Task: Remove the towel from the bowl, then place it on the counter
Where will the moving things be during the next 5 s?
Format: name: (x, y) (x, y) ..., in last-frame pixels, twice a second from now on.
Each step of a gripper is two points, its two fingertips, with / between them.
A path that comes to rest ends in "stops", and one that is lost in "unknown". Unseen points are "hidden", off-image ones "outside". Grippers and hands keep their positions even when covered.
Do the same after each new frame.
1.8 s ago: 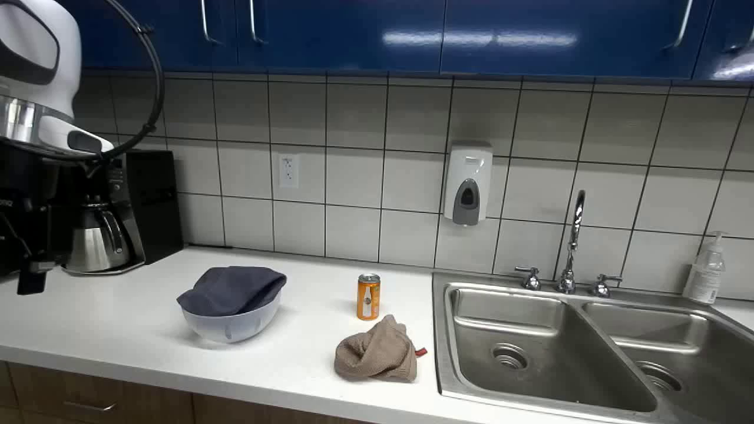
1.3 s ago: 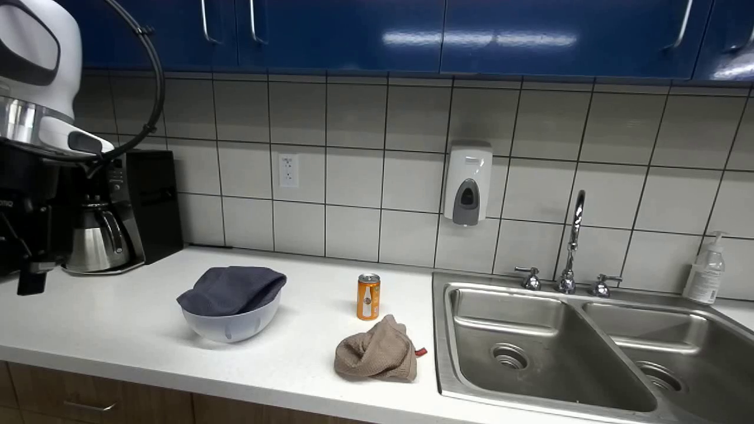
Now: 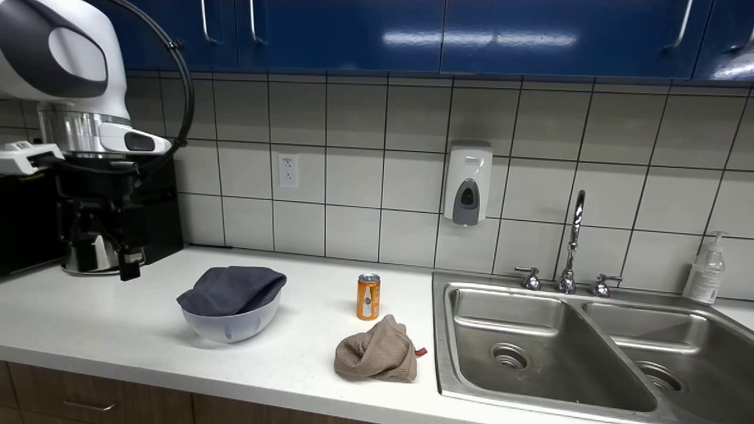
gripper: (133, 276)/(90, 270) (183, 272)/(144, 267) (216, 272)/(181, 266) (236, 274)/(205, 266) (252, 283)/(223, 272) (255, 294)/(227, 282) (256, 302)/(229, 288) (255, 311)/(232, 293) (254, 314)/(234, 298) (243, 308)/(237, 303) (239, 302)/(239, 302)

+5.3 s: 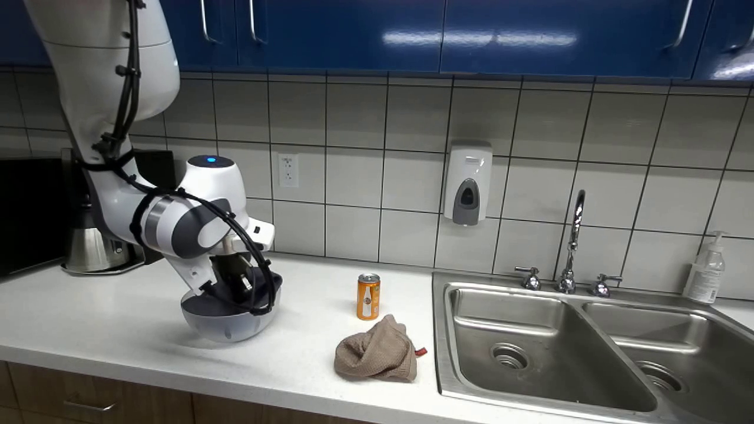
dark blue towel: (232, 300) (232, 295) (229, 289) (220, 278) (212, 260) (196, 239) (178, 221) (162, 219) (145, 229) (137, 250) (134, 270)
gripper: (240, 301)/(240, 301) (240, 275)/(239, 275) (228, 256)/(227, 256) (211, 231)/(210, 231) (195, 200)/(194, 199) (179, 171)/(178, 171) (166, 145)/(165, 145) (142, 139)/(141, 139) (123, 153)/(122, 153) (119, 182)/(118, 181) (114, 210)/(113, 210)

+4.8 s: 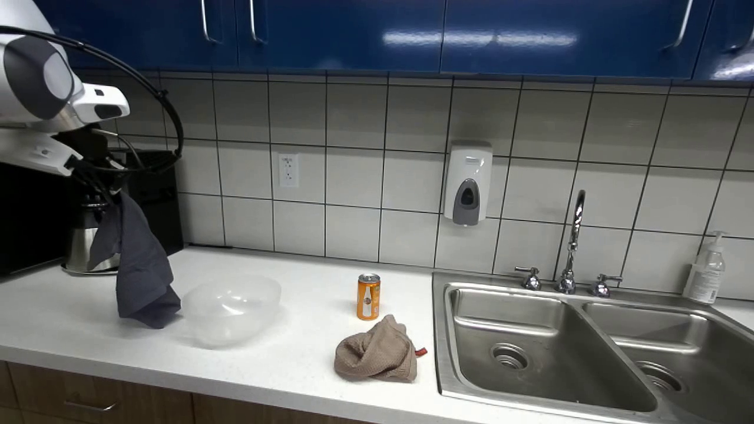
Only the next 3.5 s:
dark blue towel: (138, 261) (128, 282) (127, 301) (126, 308) stops
gripper: (116, 199)/(116, 199) (110, 226)/(109, 226) (106, 262)/(106, 262) (113, 285)/(97, 282) (124, 275)/(83, 268) (117, 249)/(70, 242) (82, 223)/(32, 218) (27, 205)/outside

